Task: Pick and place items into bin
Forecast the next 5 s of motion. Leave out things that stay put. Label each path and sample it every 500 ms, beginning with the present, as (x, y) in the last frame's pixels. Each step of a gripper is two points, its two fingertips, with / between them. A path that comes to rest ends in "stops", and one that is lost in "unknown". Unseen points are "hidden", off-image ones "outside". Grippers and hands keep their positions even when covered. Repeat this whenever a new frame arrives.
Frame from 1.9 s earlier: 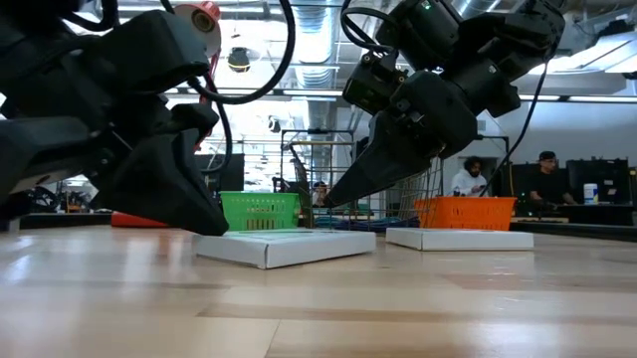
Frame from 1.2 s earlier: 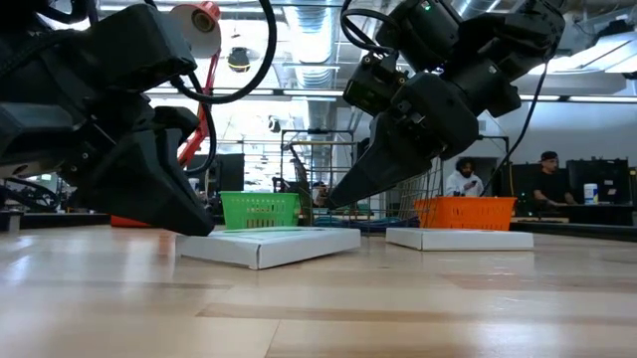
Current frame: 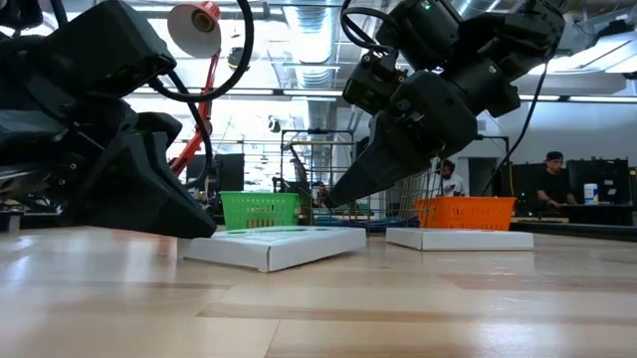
white card reader box: (274, 246) (271, 246) (271, 246) (271, 247) (272, 247) (268, 248) (263, 248) (257, 247) (252, 246) (248, 245) (247, 244)
robot's left gripper: (182, 284)/(182, 284) (175, 286)/(175, 286) (175, 286)/(175, 286) (163, 290)/(163, 290) (174, 295)/(174, 296) (170, 297)/(170, 297) (159, 300)/(159, 300) (167, 298)/(167, 298) (151, 298)/(151, 298) (166, 293)/(166, 293) (165, 294)/(165, 294)
robot's right gripper: (333, 198)/(327, 204) (333, 197)/(326, 203) (333, 197)/(326, 203) (333, 197)/(326, 203) (331, 195)/(325, 201) (331, 195)/(325, 202) (331, 195)/(325, 202) (330, 195)/(325, 202) (327, 190)/(323, 199) (330, 193)/(327, 204) (356, 176)/(348, 212)

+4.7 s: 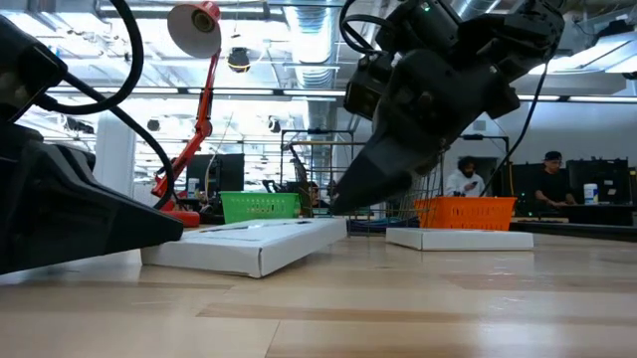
white card reader box: (247, 245) (247, 244) (248, 245) (249, 245) (249, 245) (251, 237) (254, 231) (257, 227) (320, 189) (400, 135) (444, 121)
flat white box: (459, 239) (459, 239) (451, 239) (448, 240) (452, 240) (448, 240) stops
robot's left gripper: (167, 293)/(167, 293) (165, 294)/(165, 294) (165, 294)/(165, 294) (165, 294)/(165, 294) (164, 294)/(164, 294) (161, 295)/(161, 295) (160, 296)/(160, 296) (100, 300)/(100, 300) (168, 216)/(168, 216) (206, 199)/(206, 199) (248, 182)/(248, 182)
robot's right gripper: (340, 192)/(334, 211) (357, 176)/(354, 217) (324, 186)/(332, 233) (342, 211)/(351, 252) (338, 200)/(346, 245) (329, 180)/(335, 230) (329, 193)/(331, 215) (340, 188)/(340, 197) (369, 159)/(369, 164) (441, 106)/(441, 108) (472, 79)/(472, 80)

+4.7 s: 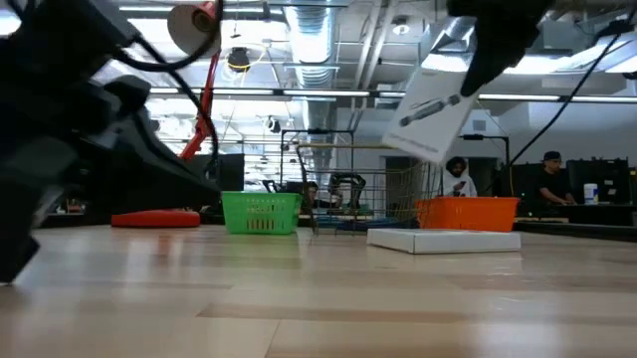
white card reader box: (431, 114) (453, 125) (476, 136) (469, 172) (471, 189) (477, 204) stops
robot's left gripper: (226, 200)/(226, 200) (262, 156)/(262, 156) (310, 143)/(310, 143) (307, 155)/(307, 155) (307, 155)/(307, 155) (309, 152)/(309, 152) (311, 146)/(311, 146) (320, 126)/(320, 126) (362, 131)/(362, 131) (422, 204)/(422, 204) (393, 225)/(393, 225)
robot's right gripper: (462, 96)/(463, 97) (480, 83)/(481, 83) (493, 119)/(495, 118) (478, 151)/(482, 151) (469, 158)/(479, 158) (471, 110)/(477, 113) (482, 78)/(482, 79) (493, 150)/(493, 150) (487, 176)/(487, 176) (496, 189)/(496, 189) (496, 190)/(496, 190)

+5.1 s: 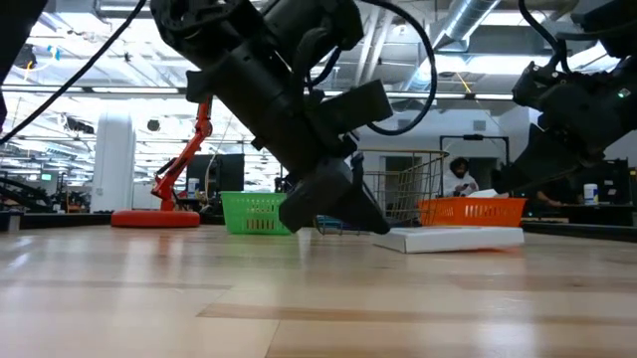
flat white box: (448, 239) (452, 241) (451, 238) (467, 237) (497, 247) (525, 256) stops
robot's left gripper: (391, 228)/(391, 228) (403, 213)/(403, 213) (398, 226)/(398, 226) (400, 255)/(400, 255) (393, 269)/(393, 269) (393, 269)/(393, 269) (422, 236)/(422, 236) (434, 213)/(434, 213) (450, 213)/(450, 213) (470, 198)/(470, 198) (463, 207)/(463, 207)
robot's right gripper: (496, 190)/(496, 190) (493, 186)/(493, 186) (493, 187)/(493, 187) (492, 185)/(492, 185) (503, 198)/(503, 199) (501, 198)/(502, 203) (503, 200)/(504, 205) (507, 202)/(507, 207) (579, 180)/(558, 192) outside/(602, 248) outside/(586, 252)

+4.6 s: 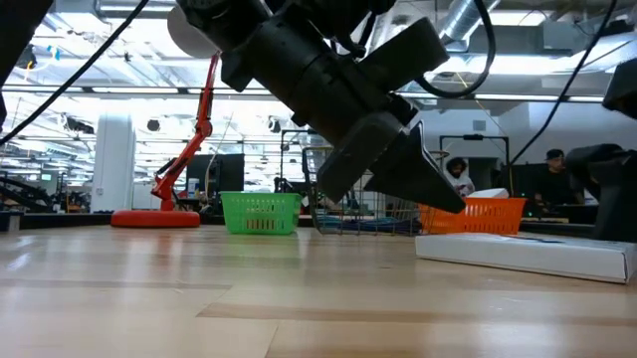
flat white box: (525, 256) (528, 256) (532, 257) (535, 258) (535, 258) (534, 257) (529, 257) (531, 257) (541, 258) (548, 259) (544, 256)
robot's left gripper: (468, 199)/(468, 199) (459, 215)/(459, 215) (460, 242)/(460, 242) (453, 251)/(453, 251) (452, 252)/(452, 252) (450, 256)/(450, 256) (440, 266)/(440, 266) (440, 265)/(440, 265) (445, 269)/(445, 269) (460, 277)/(460, 277) (450, 279)/(450, 279)
robot's right gripper: outside/(599, 256) outside/(586, 253) outside/(580, 252) outside/(579, 252) outside/(592, 253) outside/(594, 254) outside/(594, 255) outside/(594, 255) stops

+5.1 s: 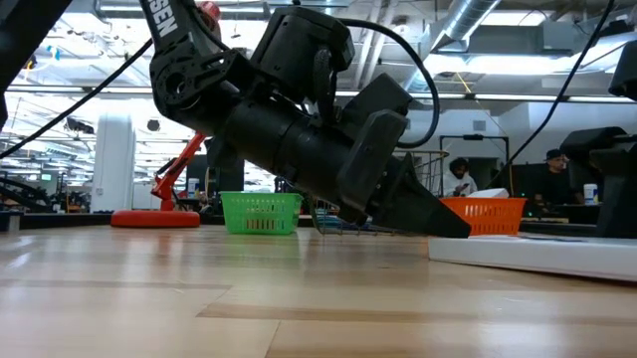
flat white box: (542, 256) (543, 251) (543, 245) (539, 229) (536, 214) (553, 223) (575, 239) (597, 254) (601, 258) (599, 257) (596, 257)
robot's left gripper: (450, 280)/(450, 280) (451, 279)/(451, 279) (451, 281)/(451, 281) (451, 281)/(451, 281) (449, 280)/(449, 280) (449, 280)/(449, 280) (444, 296)/(444, 296) (444, 296)/(444, 296) (445, 294)/(445, 294) (452, 288)/(452, 288) (455, 288)/(455, 288)
robot's right gripper: outside/(598, 251) outside/(596, 250) outside/(582, 228) (619, 239)/(563, 216) (578, 194)/(533, 173) (555, 179)/(517, 157) (499, 167)/(482, 146) (497, 185)/(476, 167) (571, 216)/(530, 208) outside/(612, 234) (618, 216)/(572, 231)

